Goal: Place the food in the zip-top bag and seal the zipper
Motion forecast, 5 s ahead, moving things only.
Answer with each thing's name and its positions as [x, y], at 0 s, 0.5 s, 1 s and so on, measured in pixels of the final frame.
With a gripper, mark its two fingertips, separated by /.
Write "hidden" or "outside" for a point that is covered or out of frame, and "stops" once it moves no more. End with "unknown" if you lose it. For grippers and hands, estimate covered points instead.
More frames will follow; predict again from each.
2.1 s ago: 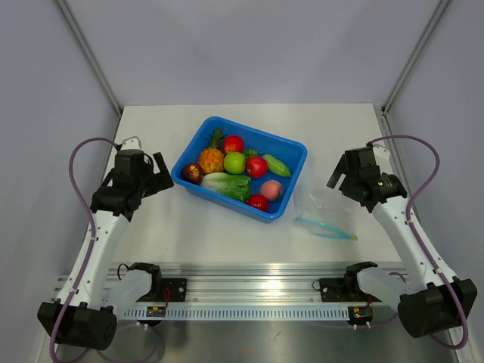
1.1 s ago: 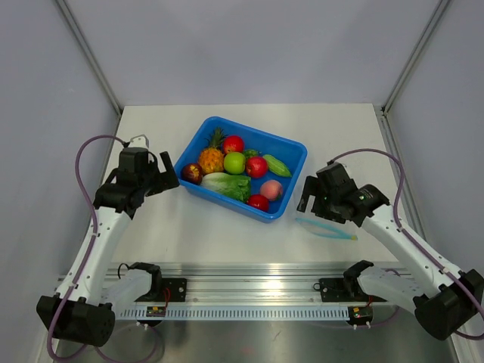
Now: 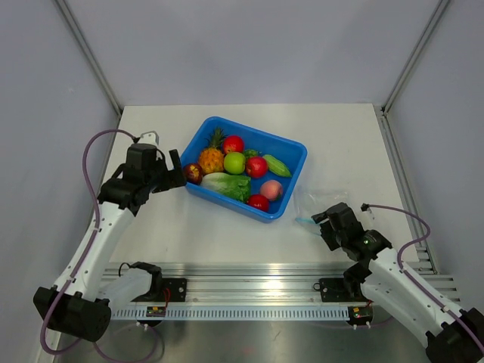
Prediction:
clear zip-top bag: [324, 212] [325, 204] [328, 197] [333, 182] [356, 161] [352, 164] [347, 154] [347, 148] [344, 146] [337, 148] [306, 151]
robot's left gripper: [157, 182]/[184, 176] [169, 179]/[196, 176] [216, 171]/[241, 178] [260, 181]/[281, 183] [285, 176]/[305, 176] [298, 171]/[317, 169] [301, 168]/[321, 166] [306, 166]/[326, 165] [306, 167]/[324, 165] [312, 160]/[313, 160] [284, 141]/[284, 141]
robot's right gripper: [314, 217]/[323, 234] [321, 218]/[321, 219] [322, 191]/[322, 191] [325, 171]/[325, 171] [352, 161]/[352, 161] [346, 159]/[346, 159] [337, 149]/[337, 149] [333, 147]/[333, 147] [332, 146]/[332, 146] [331, 147]/[331, 147] [314, 142]/[332, 148]

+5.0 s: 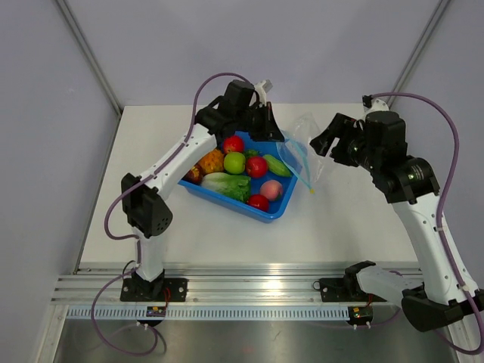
clear zip-top bag: [304, 151] [306, 159] [306, 161] [312, 161] [319, 162] [317, 162] [317, 163] [316, 168] [316, 180] [317, 191] [323, 196]
robot's left gripper: [284, 140]/[284, 140] [286, 143]/[286, 143] [286, 146]/[286, 146] [273, 156]/[289, 157] [287, 172]/[301, 174] [289, 168]/[303, 167] [293, 164]/[308, 164] [302, 169]/[304, 169] [308, 183]/[308, 183] [309, 188]/[309, 188] [310, 190]/[310, 190]
robot's right gripper: [312, 142]/[332, 149] [298, 164]/[322, 160] [307, 166]/[308, 166] [315, 165]/[315, 165] [319, 165]/[319, 165] [317, 166]/[317, 166] [315, 166]/[315, 166] [316, 169]/[316, 169] [320, 177]/[329, 179] [319, 185]/[333, 189] [327, 189]/[327, 189]

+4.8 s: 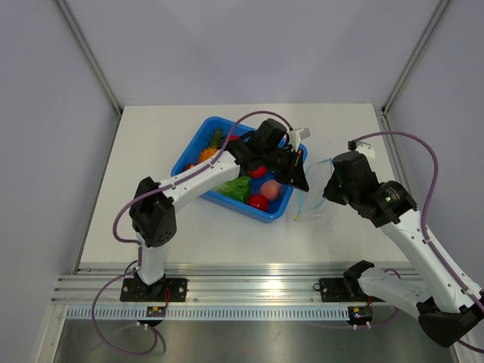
clear zip-top bag: [318, 192] [330, 201] [335, 205] [333, 201] [332, 201] [332, 202] [330, 202] stops
robot's left gripper: [309, 189]/[309, 189] [310, 197]/[310, 197] [317, 195]/[317, 195] [309, 187]/[320, 191] [298, 187]/[314, 195] [286, 180]/[303, 189] [228, 155]/[252, 159] [219, 156]/[243, 159] [224, 162]/[246, 164] stops
robot's right gripper: [327, 189]/[327, 189] [331, 190]/[331, 190] [343, 197]/[343, 197] [343, 193]/[343, 193] [339, 194]/[339, 194] [337, 197]/[337, 197] [336, 196]/[336, 196] [333, 195]/[333, 195] stops

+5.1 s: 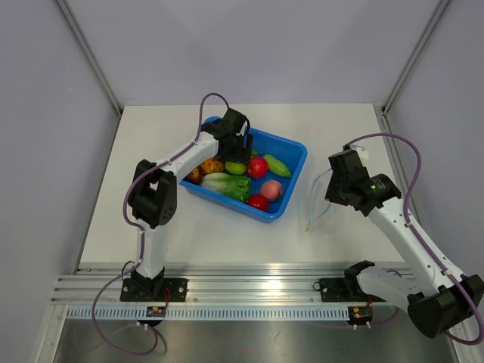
clear zip-top bag: [327, 201] [328, 201] [324, 201] [319, 201] [309, 194] [306, 192] [306, 197] [306, 201] [305, 200] [305, 200] [304, 206]
green apple: [235, 163] [235, 164] [235, 152] [265, 159] [283, 171] [293, 175] [294, 181] [292, 186] [288, 187] [289, 186] [294, 193]
robot's left gripper: [226, 161]/[246, 163] [227, 162]/[245, 164] [227, 149]/[246, 151] [257, 155]/[273, 160] [278, 170]/[291, 172] [289, 172]/[301, 173] [287, 179]/[301, 180] [286, 183]/[302, 186] [282, 185]/[299, 191] [286, 182]/[303, 190] [280, 185]/[301, 197]
robot's right gripper: [332, 195]/[332, 195] [332, 195]/[332, 195] [328, 195]/[328, 195] [321, 193]/[321, 193] [311, 184]/[311, 184] [308, 183]/[308, 183] [308, 184]/[308, 184] [305, 188]/[305, 188] [302, 182]/[302, 182] [303, 181]/[303, 181] [305, 191]/[305, 191]

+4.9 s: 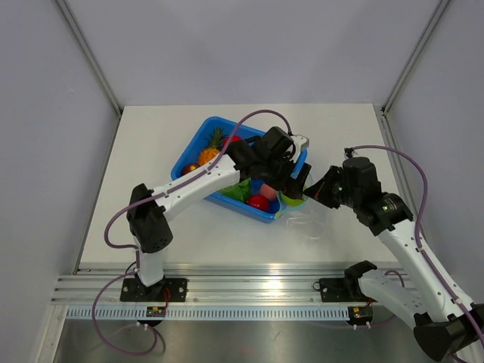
clear zip-top bag: [304, 206] [303, 205] [303, 205] [303, 205] [312, 200] [317, 199] [319, 205] stops
green apple: [293, 193] [294, 193] [293, 193] [294, 193] [308, 203] [318, 213] [321, 221] stops
robot's left gripper: [280, 185]/[301, 197] [279, 183]/[294, 194] [264, 182]/[272, 184] [274, 187]/[280, 188] [285, 192]/[285, 192] [301, 189]/[301, 189] [288, 189]/[304, 196] [254, 152]/[271, 157] [251, 164]/[268, 166] [262, 163]/[279, 157] [268, 172]/[282, 164]
robot's right gripper: [305, 192]/[305, 192] [305, 192]/[305, 192] [306, 191]/[306, 191] [306, 191]/[306, 191] [318, 195]/[318, 195] [337, 195]/[337, 195] [334, 206]/[334, 206] [333, 204]/[333, 204] [332, 201]/[332, 201] stops

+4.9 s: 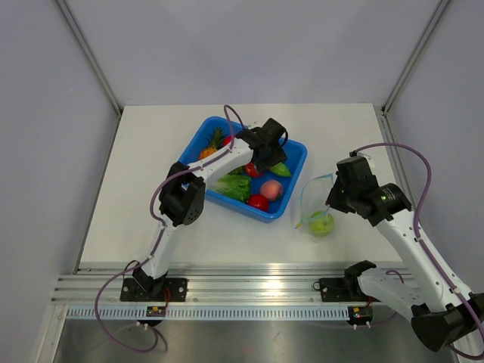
bumpy green cucumber: [277, 166] [277, 166] [271, 166] [264, 164] [265, 161] [269, 162] [271, 164] [272, 165] [271, 164] [267, 160] [274, 161]
red apple: [255, 167] [252, 166] [249, 168] [247, 171] [247, 171] [247, 171] [247, 171] [246, 171] [246, 171] [245, 171] hidden
robot's left gripper: [266, 170]/[281, 162] [269, 175]/[282, 165] [272, 169]/[279, 164] [260, 167]/[267, 163] [259, 155]/[266, 154] [245, 161]/[253, 161] [257, 162]/[273, 161] [261, 169]/[279, 162] [263, 171]/[278, 161] [259, 168]/[269, 163] [257, 148]/[270, 146]

